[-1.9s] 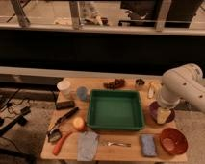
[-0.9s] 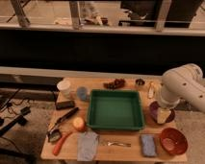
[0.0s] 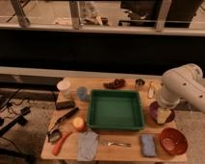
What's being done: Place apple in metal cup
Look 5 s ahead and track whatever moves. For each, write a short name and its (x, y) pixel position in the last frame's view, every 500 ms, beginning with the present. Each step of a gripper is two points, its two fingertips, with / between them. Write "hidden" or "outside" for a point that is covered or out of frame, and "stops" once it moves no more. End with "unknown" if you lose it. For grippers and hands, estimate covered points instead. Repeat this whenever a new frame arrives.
robot's right gripper: (159, 121)/(153, 98) (159, 121)/(153, 98) (159, 121)/(153, 98) (151, 123)/(145, 98) (137, 126)/(128, 100) (123, 136)/(110, 109) (123, 136)/(110, 109) (118, 136)/(104, 110) (91, 138)/(76, 112) (79, 138)/(64, 115) (75, 138)/(60, 116)

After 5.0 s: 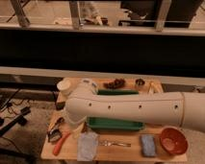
robot's right gripper: (75, 138)/(60, 116) (74, 138)/(59, 116) (68, 139)/(54, 118) (71, 139)/(58, 118) (73, 134)/(62, 113) (75, 133)/(65, 113) (77, 133)/(67, 113) (79, 133)/(69, 114) (80, 133)/(70, 115) stops

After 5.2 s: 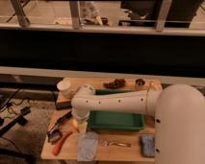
red-yellow apple: (79, 124) (79, 124) (79, 124) (79, 124) (79, 123) (73, 116) (69, 106) (86, 100) (89, 99) (89, 99) (98, 96)
robot's right gripper: (81, 133)/(72, 115) (82, 134)/(72, 115) (81, 134)/(71, 117) (79, 131)/(72, 120) (79, 130)/(72, 118) (74, 126)/(67, 113) (70, 117)/(63, 102) (87, 109)/(81, 92) (89, 108)/(83, 92) (87, 103)/(85, 97) (93, 98)/(92, 94)

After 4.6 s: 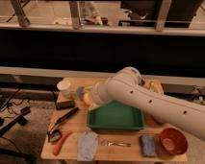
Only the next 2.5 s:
red-yellow apple: (89, 99) (100, 95) (109, 91) (111, 91) (112, 90) (117, 83)
robot's right gripper: (87, 102)/(86, 98) (96, 97)/(95, 93) (108, 92)/(108, 88) (108, 95)/(107, 85) (108, 95)/(107, 85) (113, 88)/(112, 78)

